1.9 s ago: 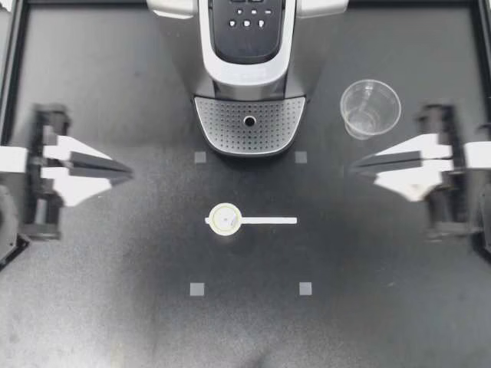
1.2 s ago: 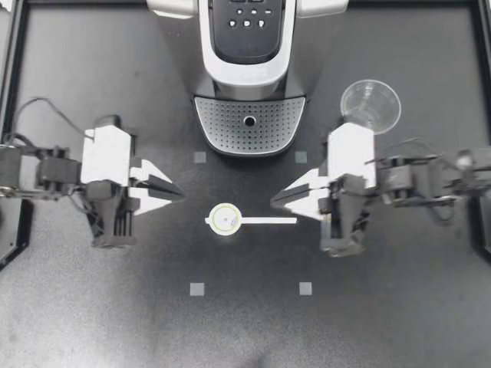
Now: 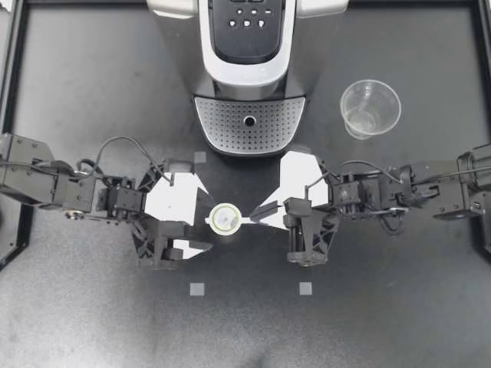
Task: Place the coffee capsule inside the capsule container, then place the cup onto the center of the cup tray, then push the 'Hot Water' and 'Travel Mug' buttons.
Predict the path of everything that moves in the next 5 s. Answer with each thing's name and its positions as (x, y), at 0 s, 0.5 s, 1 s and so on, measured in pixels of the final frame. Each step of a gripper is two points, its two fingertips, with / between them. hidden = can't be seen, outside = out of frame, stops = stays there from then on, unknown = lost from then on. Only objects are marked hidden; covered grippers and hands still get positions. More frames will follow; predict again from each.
white coffee capsule: (226, 219) (226, 219) (226, 219) (226, 219) (225, 218) (222, 210) (222, 204) (224, 203) (225, 202) (227, 202) (229, 196)
coffee machine lid with silver handle: (246, 38) (246, 38) (246, 38) (246, 38) (246, 38) (246, 38) (246, 38) (246, 37) (247, 32) (247, 27) (247, 17)
robot's left gripper: (217, 201)/(212, 254) (222, 195)/(217, 247) (228, 195)/(223, 247) (235, 197)/(230, 247) (233, 205)/(229, 238) (227, 196)/(225, 231) (229, 187)/(226, 224) (229, 187)/(226, 224) (229, 187)/(227, 224) (230, 186)/(227, 224) (237, 183)/(233, 221)
robot's right gripper: (255, 217)/(256, 215) (249, 217)/(249, 215) (244, 219)/(244, 217) (243, 220)/(243, 218) (243, 219)/(243, 217) (246, 163)/(246, 161) (262, 101)/(262, 99) (265, 79)/(266, 77) (276, 62)/(276, 60) outside outside

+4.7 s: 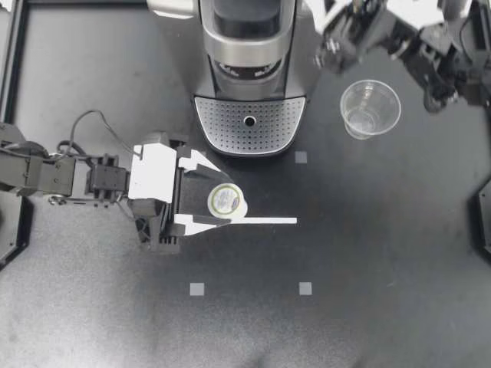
white coffee capsule: (227, 202) (231, 192) (229, 146) (232, 88) (240, 83) (241, 80) (242, 77) (247, 70) (247, 70) hidden hidden
coffee machine lid with silver handle: (247, 25) (247, 12) (247, 12) (247, 12) (247, 12) (247, 12) (247, 12) (247, 12) (247, 12) (246, 17) (245, 26)
robot's left gripper: (232, 185)/(229, 223) (240, 176)/(232, 216) (235, 116)/(225, 163) (239, 59)/(229, 104) (250, 62)/(238, 104) (247, 55)/(236, 96) (253, 56)/(240, 96) (255, 38)/(241, 97) (219, 89)/(220, 152) (171, 164)/(170, 176) (159, 167)/(158, 177)

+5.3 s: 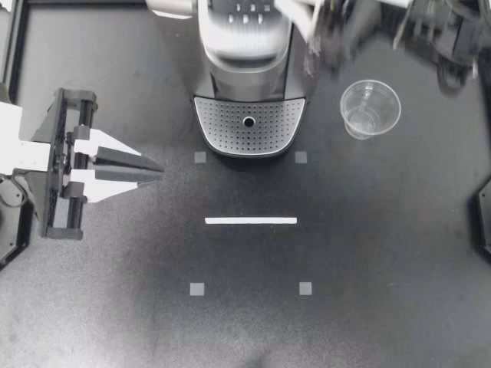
clear plastic cup: (369, 110) (369, 110) (369, 110) (369, 110) (369, 110) (369, 110) (369, 111) (369, 112) (368, 113) (343, 114) (301, 114)
robot's left gripper: (158, 169)/(157, 179) (158, 171)/(157, 180) (160, 171)/(159, 181) (164, 176)/(163, 185) (170, 179)/(169, 188) (171, 177)/(170, 187) (170, 179)/(169, 188) (170, 179)/(169, 188) stops
robot's right gripper: outside (278, 2)/(279, 0) (288, 34)/(289, 33) (382, 81)/(383, 81) (419, 98)/(420, 98) (413, 111)/(420, 113) (397, 108)/(416, 112) (392, 110)/(410, 113) (399, 109)/(402, 110) (380, 121)/(382, 122) (328, 112)/(330, 113)

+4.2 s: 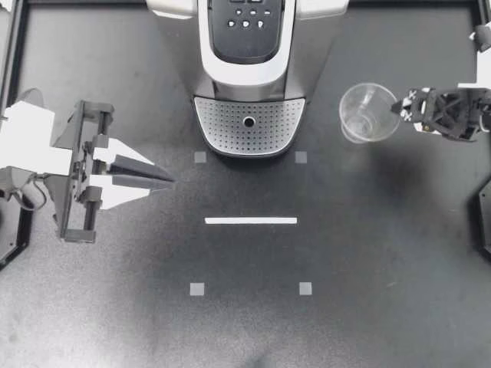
clear plastic cup: (368, 113) (326, 114) (285, 114) (271, 112) (264, 110) (257, 107) stops
robot's left gripper: (170, 179)/(169, 189) (170, 181)/(169, 190) (167, 182)/(166, 191) (166, 187)/(164, 196) (160, 187)/(158, 196) (158, 186)/(156, 195) (157, 186)/(156, 195) (156, 185)/(155, 195) (158, 184)/(157, 193) (167, 181)/(166, 190) (173, 173)/(172, 183)
robot's right gripper: (401, 108)/(403, 108) (359, 121)/(360, 122) (312, 107)/(314, 108) (292, 102)/(294, 103) (291, 97)/(293, 97) (283, 95)/(292, 97) (278, 93)/(296, 97) (302, 90)/(318, 90) (300, 154)/(305, 131) (322, 175)/(321, 153) (327, 182)/(325, 159)

